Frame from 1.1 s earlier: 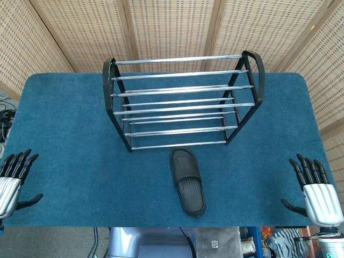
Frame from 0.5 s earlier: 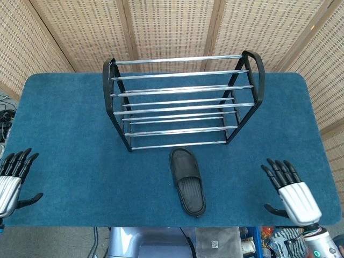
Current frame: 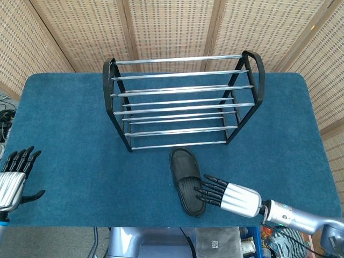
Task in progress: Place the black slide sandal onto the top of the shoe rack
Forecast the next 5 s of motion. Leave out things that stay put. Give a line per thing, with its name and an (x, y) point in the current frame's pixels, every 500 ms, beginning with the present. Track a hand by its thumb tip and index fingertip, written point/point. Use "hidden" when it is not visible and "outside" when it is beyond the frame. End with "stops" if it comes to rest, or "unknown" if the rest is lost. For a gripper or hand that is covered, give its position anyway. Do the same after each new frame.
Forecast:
black slide sandal: (188, 182) (188, 182) (188, 182) (183, 182) (181, 183) (182, 183) (185, 188) (198, 187) (206, 181) (205, 141) (200, 118)
right robot hand: (219, 204)/(196, 197) (204, 203)/(186, 203) (195, 203)/(177, 202) (184, 202)/(164, 199) (180, 201)/(161, 200) (178, 201)/(166, 201) (181, 205)/(170, 207) (195, 209)/(183, 210) (204, 207)/(192, 209) (198, 169)/(186, 167) (191, 144)/(179, 143)

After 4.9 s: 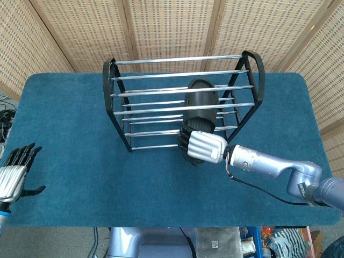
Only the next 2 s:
black slide sandal: (199, 120) (204, 104) (204, 103) (201, 109) (201, 109)
right robot hand: (191, 146)/(179, 145) (192, 131)/(181, 129) (194, 130)/(179, 121) (203, 143)/(184, 135) (222, 156)/(203, 146)

